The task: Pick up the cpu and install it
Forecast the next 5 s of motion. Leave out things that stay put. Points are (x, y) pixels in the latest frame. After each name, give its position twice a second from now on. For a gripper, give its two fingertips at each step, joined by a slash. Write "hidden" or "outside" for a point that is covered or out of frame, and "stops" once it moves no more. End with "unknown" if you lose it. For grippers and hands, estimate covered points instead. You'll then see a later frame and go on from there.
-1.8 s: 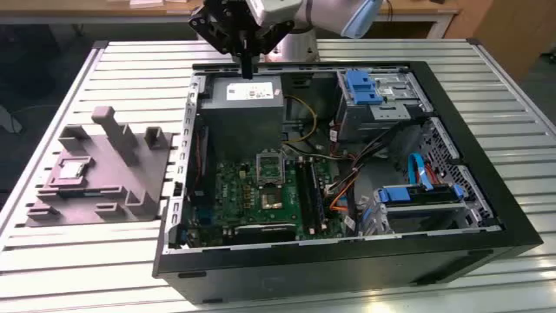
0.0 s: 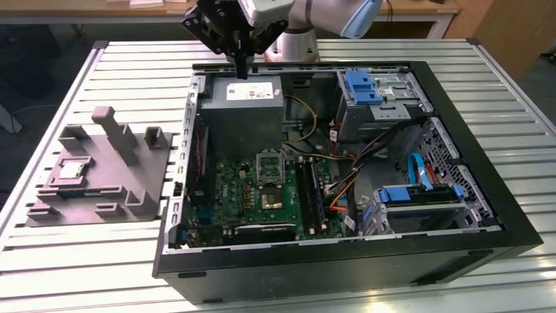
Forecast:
gripper: (245, 77)/(244, 77) (241, 78)/(240, 78) (237, 78)/(237, 78) (233, 78)/(232, 78) (230, 78)/(229, 78) (229, 78)/(229, 78) (228, 78)/(228, 78) (227, 78)/(227, 78) (225, 78)/(224, 78) stops

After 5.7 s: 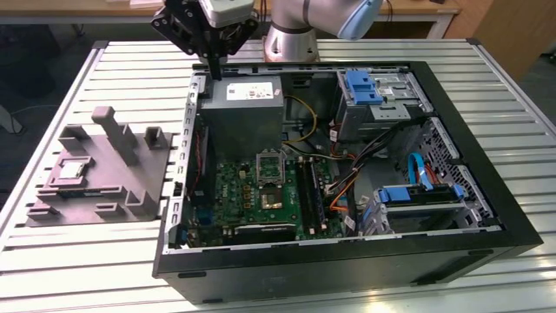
gripper: (219, 78)/(219, 78) (218, 79)/(218, 79) (217, 79)/(217, 79) (213, 80)/(213, 80) (212, 80)/(212, 80) (211, 80)/(211, 80) stops

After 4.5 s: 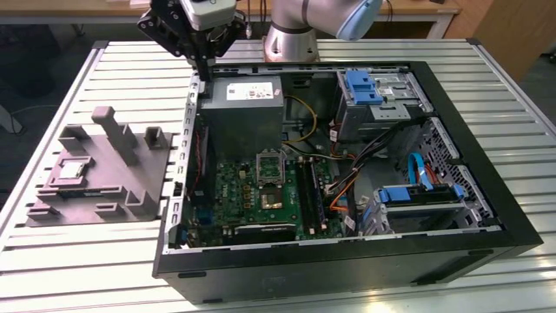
gripper: (208, 80)/(208, 80) (208, 80)/(207, 80) (207, 81)/(207, 81) (198, 81)/(197, 81) (196, 81)/(196, 81) (195, 81)/(195, 81) (194, 82)/(193, 82) (191, 82)/(191, 82) stops

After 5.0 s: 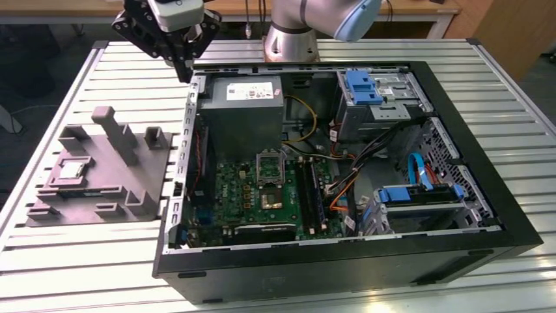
gripper: (188, 82)/(187, 82) (184, 82)/(184, 82) (182, 82)/(181, 82) (180, 82)/(179, 82) (178, 82)/(178, 82) (177, 82)/(177, 82) (176, 82)/(176, 82) stops

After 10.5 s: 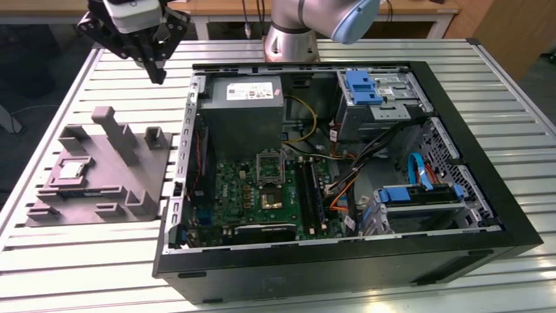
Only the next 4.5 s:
gripper: (161, 83)/(161, 83) (159, 84)/(159, 84) (158, 84)/(158, 84) (157, 84)/(157, 84) (156, 84)/(155, 84) (155, 84)/(155, 84) (154, 84)/(154, 84) (152, 85)/(152, 85) stops

